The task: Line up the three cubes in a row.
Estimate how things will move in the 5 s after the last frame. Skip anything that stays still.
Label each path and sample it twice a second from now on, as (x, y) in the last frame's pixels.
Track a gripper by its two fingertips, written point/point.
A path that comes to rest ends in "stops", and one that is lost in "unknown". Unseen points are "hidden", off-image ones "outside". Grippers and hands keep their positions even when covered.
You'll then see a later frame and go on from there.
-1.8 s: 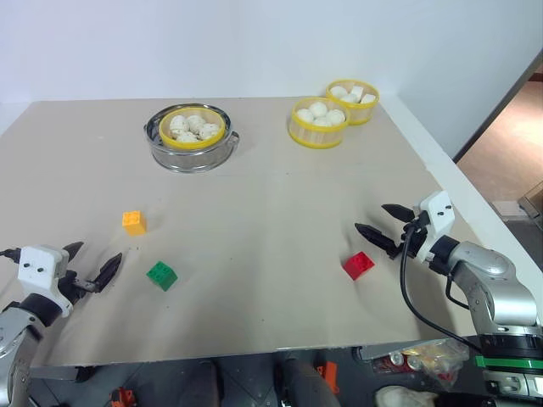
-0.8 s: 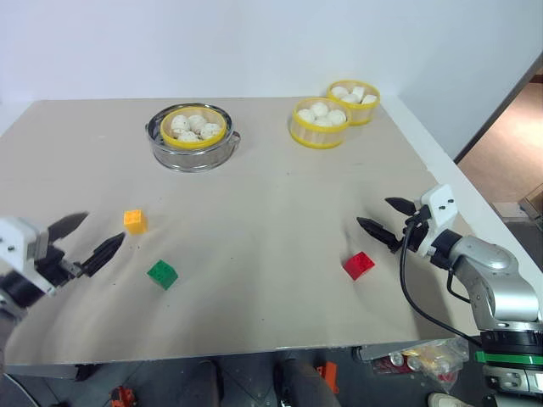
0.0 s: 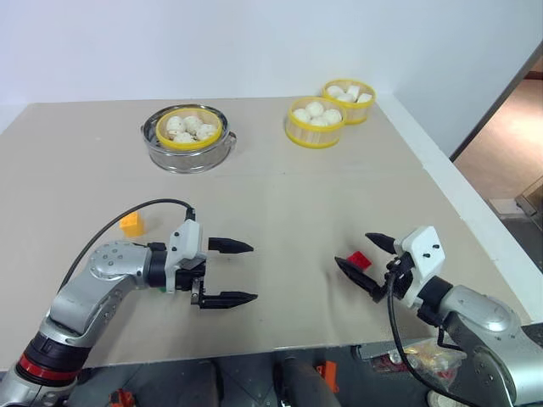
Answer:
red cube: (357, 265) (357, 265) (347, 248) (296, 232) (281, 234) stops
green cube: (161, 276) (161, 276) hidden hidden hidden (157, 277) (157, 277) (159, 278) (161, 279) (188, 262) (232, 233)
left gripper: (254, 249)/(258, 296) (260, 247)/(265, 293) (248, 247)/(257, 291) (228, 235)/(244, 274) (222, 231)/(242, 268) (216, 215)/(238, 249) (152, 232)/(190, 252) (160, 245)/(189, 260) (169, 258)/(187, 269) (202, 249)/(211, 261) (250, 226)/(252, 242)
right gripper: (365, 234)/(334, 257) (367, 248)/(336, 266) (352, 239)/(331, 254) (292, 222)/(287, 242) (277, 223)/(274, 245) (275, 209)/(279, 242) (276, 196)/(277, 235) (275, 201)/(277, 244) (274, 206)/(278, 253) (278, 206)/(280, 252) (283, 201)/(283, 245)

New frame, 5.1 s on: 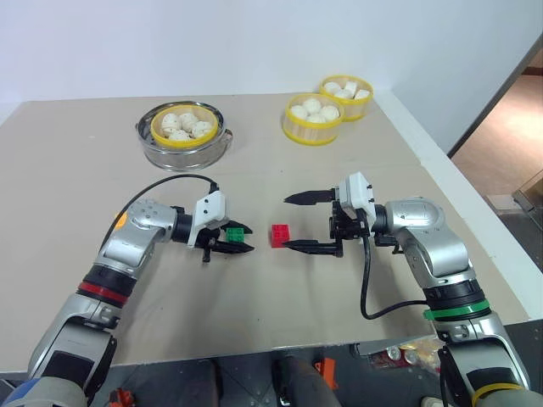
yellow cube: (129, 224) (129, 224) (129, 224) (129, 224) (129, 224) (129, 224) (129, 224) (129, 224) (132, 220) (186, 248) (192, 245)
left gripper: (253, 232)/(255, 248) (254, 232)/(257, 248) (255, 231)/(257, 248) (250, 225)/(254, 255) (230, 194)/(241, 228) (138, 166)/(172, 184) (98, 188)/(139, 189) (110, 209)/(143, 208) (119, 217)/(142, 217) (188, 240)/(193, 257) (194, 237)/(199, 255)
right gripper: (283, 200)/(282, 243) (285, 200)/(283, 243) (286, 200)/(284, 243) (288, 202)/(286, 245) (288, 205)/(285, 246) (284, 199)/(281, 238) (282, 203)/(280, 243) (285, 203)/(283, 244) (287, 203)/(284, 244) (287, 199)/(286, 240) (294, 205)/(292, 246)

